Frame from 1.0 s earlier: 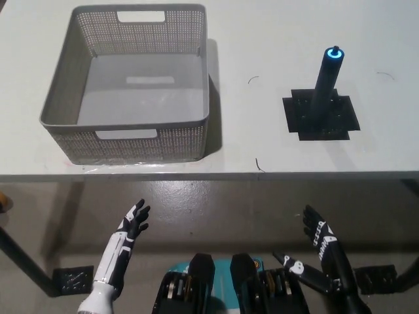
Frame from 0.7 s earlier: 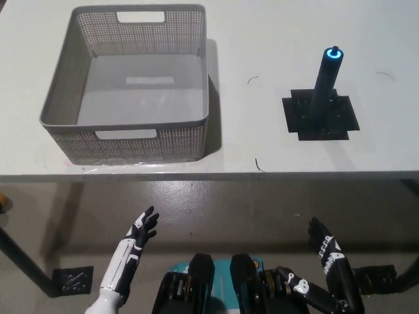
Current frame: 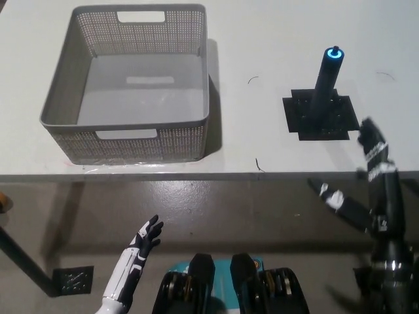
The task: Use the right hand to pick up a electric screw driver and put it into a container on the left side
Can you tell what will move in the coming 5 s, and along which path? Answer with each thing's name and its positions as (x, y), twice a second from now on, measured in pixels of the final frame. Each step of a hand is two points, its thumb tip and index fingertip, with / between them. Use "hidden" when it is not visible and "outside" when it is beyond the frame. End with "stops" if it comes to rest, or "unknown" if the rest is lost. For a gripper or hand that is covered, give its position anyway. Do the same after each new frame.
black electric screwdriver: (325, 86) (325, 86) (325, 86) (325, 86) (325, 85) (321, 85) (319, 85) (301, 60) (262, 10) (183, 0) (141, 14)
left robot hand: (139, 234)/(157, 215) (139, 234)/(157, 216) (139, 234)/(157, 216) (139, 235)/(158, 217) (141, 236)/(160, 217) (143, 236)/(162, 218) (143, 236)/(162, 218) (143, 236)/(162, 218) stops
right robot hand: (309, 180)/(368, 118) (322, 117)/(377, 69) (316, 107)/(359, 69) (305, 103)/(340, 77) (294, 91)/(329, 76) (305, 58)/(304, 52) (307, 60)/(305, 46) (307, 58)/(305, 43) outside outside (122, 0)/(117, 0)

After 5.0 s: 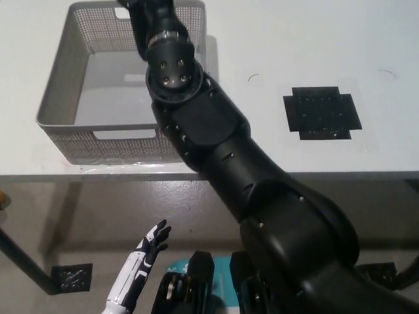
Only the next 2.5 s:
black electric screwdriver: (141, 14) (159, 70) (164, 80) (136, 102) (114, 120) (100, 126)
left robot hand: (146, 237)/(166, 219) (148, 238)/(168, 220) (152, 238)/(172, 220) (153, 245)/(173, 228) (152, 252)/(172, 235) (151, 254)/(172, 237)
right robot hand: (122, 0)/(117, 0) (139, 41)/(128, 30) (144, 56)/(136, 44) (127, 42)/(154, 14) (151, 23)/(185, 0) (192, 19)/(229, 0)

